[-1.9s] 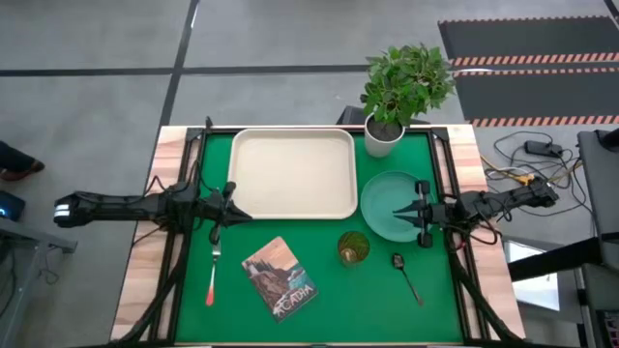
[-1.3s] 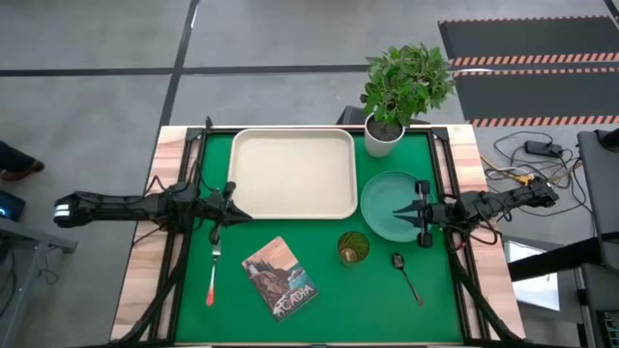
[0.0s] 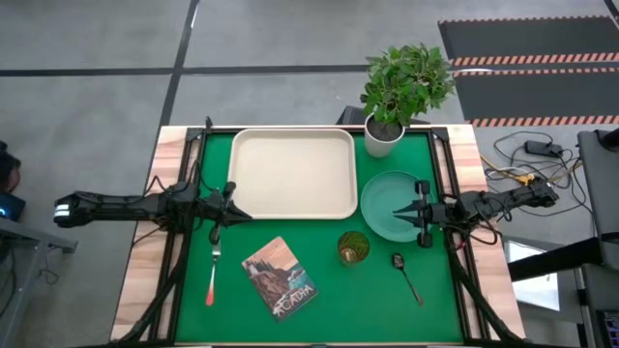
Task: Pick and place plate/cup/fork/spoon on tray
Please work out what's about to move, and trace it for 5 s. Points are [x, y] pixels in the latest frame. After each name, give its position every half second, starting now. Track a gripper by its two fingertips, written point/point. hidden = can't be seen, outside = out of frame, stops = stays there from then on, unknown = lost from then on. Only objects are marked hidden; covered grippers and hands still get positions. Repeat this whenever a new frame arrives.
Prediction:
robot's left gripper: [252, 220]/[252, 220] [252, 220]/[252, 220] [252, 220]/[252, 220] [252, 220]/[252, 220] [252, 220]/[252, 220] [245, 209]/[245, 209] [230, 200]/[230, 200] [230, 194]/[230, 194] [243, 187]/[243, 187] stops
robot's right gripper: [391, 217]/[391, 216] [391, 217]/[391, 216] [391, 217]/[391, 216] [391, 217]/[391, 216] [391, 218]/[391, 217] [391, 218]/[391, 217] [399, 206]/[399, 204] [415, 194]/[414, 193] [418, 188]/[418, 187] [405, 191]/[404, 189] [369, 202]/[369, 201]

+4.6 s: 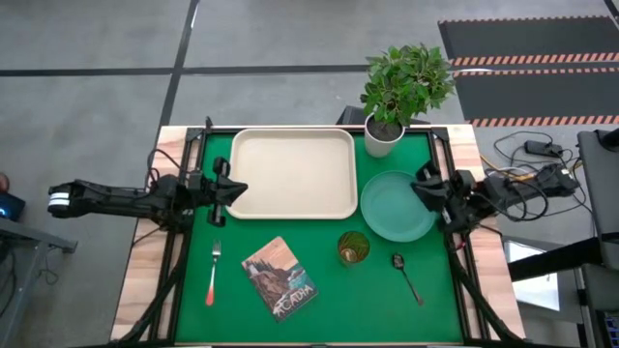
amber textured cup: [353, 248] [353, 248] [353, 248] [353, 248] [353, 248] [353, 248] [351, 248] [346, 247] [330, 231] [317, 198] [304, 164]
robot's right gripper: [399, 192]/[399, 191] [362, 206]/[362, 205] [345, 218]/[345, 217] [343, 233]/[343, 231] [345, 236]/[345, 227] [346, 241]/[345, 228] [345, 242]/[345, 233] [344, 234]/[344, 234] [322, 216]/[322, 215] [292, 182]/[292, 182] [292, 135]/[292, 135]

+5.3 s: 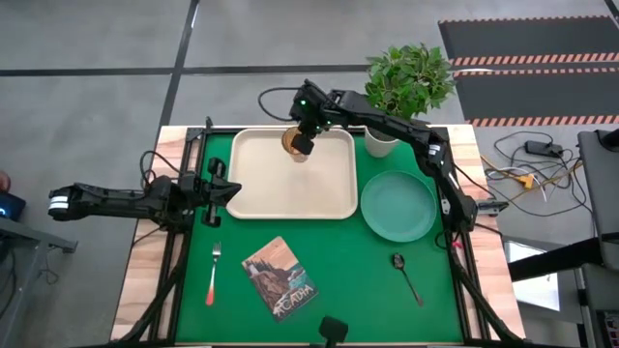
amber textured cup: [296, 144] [299, 145] [303, 144] [305, 143] [306, 143] [310, 142] [314, 140] stops
robot's right gripper: [300, 126]/[300, 126] [303, 127]/[303, 127] [304, 127]/[306, 123] [304, 124]/[307, 118] [290, 137]/[291, 135] [285, 139]/[285, 139] [295, 137]/[295, 137] [295, 142]/[295, 142] [298, 187]/[298, 187] [313, 224]/[313, 224] [341, 221]/[341, 221]

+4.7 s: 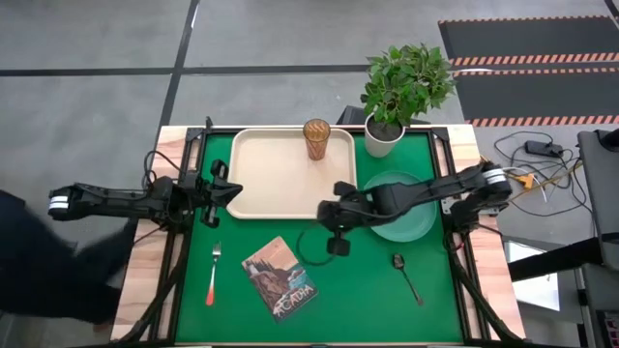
teal plate: [399, 206] [399, 206] [399, 206] [397, 205] [395, 203] [392, 201] [381, 210] [354, 227] [317, 223] [293, 205] [274, 190]
robot's right gripper: [323, 222]/[323, 222] [353, 222]/[353, 222] [362, 220]/[362, 219] [362, 224]/[366, 215] [365, 222]/[366, 220] [372, 222]/[372, 221] [370, 241]/[370, 241] [359, 269]/[359, 269] [332, 262]/[332, 262] [305, 240]/[305, 240] [284, 222]/[284, 222]

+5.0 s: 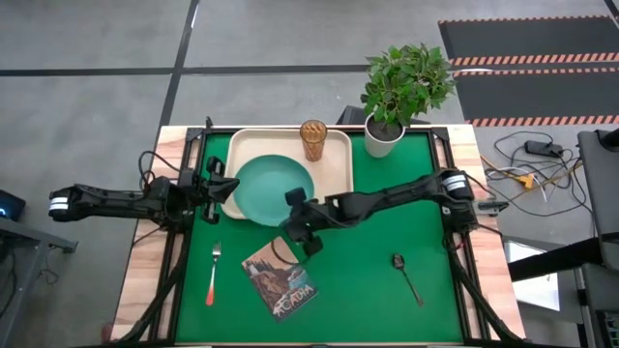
teal plate: [274, 190] [266, 183] [263, 173] stops
robot's left gripper: [239, 181]/[239, 181] [239, 181]/[239, 181] [239, 181]/[239, 181] [240, 181]/[240, 181] [242, 182]/[242, 182] [245, 183]/[245, 183] [263, 195]/[263, 195] [292, 219]/[292, 219] [260, 252]/[260, 252] [220, 269]/[220, 269] [219, 268]/[220, 268]
robot's right gripper: [284, 222]/[284, 222] [272, 209]/[272, 209] [268, 202]/[268, 201] [271, 201]/[270, 193] [302, 215]/[301, 206] [316, 241]/[315, 234] [345, 227]/[345, 222] [371, 217]/[370, 212] [383, 219]/[382, 214] stops

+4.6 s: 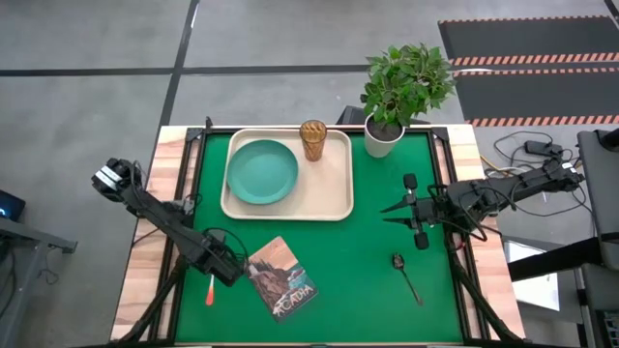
fork with red handle: [213, 274] [213, 274] [213, 274] [215, 275] [217, 277] [255, 267] [289, 247] [310, 213] [311, 186] stops
robot's left gripper: [219, 268]/[219, 268] [218, 269]/[220, 270] [211, 268]/[221, 269] [213, 266]/[215, 266] [218, 269]/[218, 269] [251, 265]/[251, 265] [293, 234]/[293, 234] [315, 199]/[315, 199] [314, 174]/[314, 174] stops

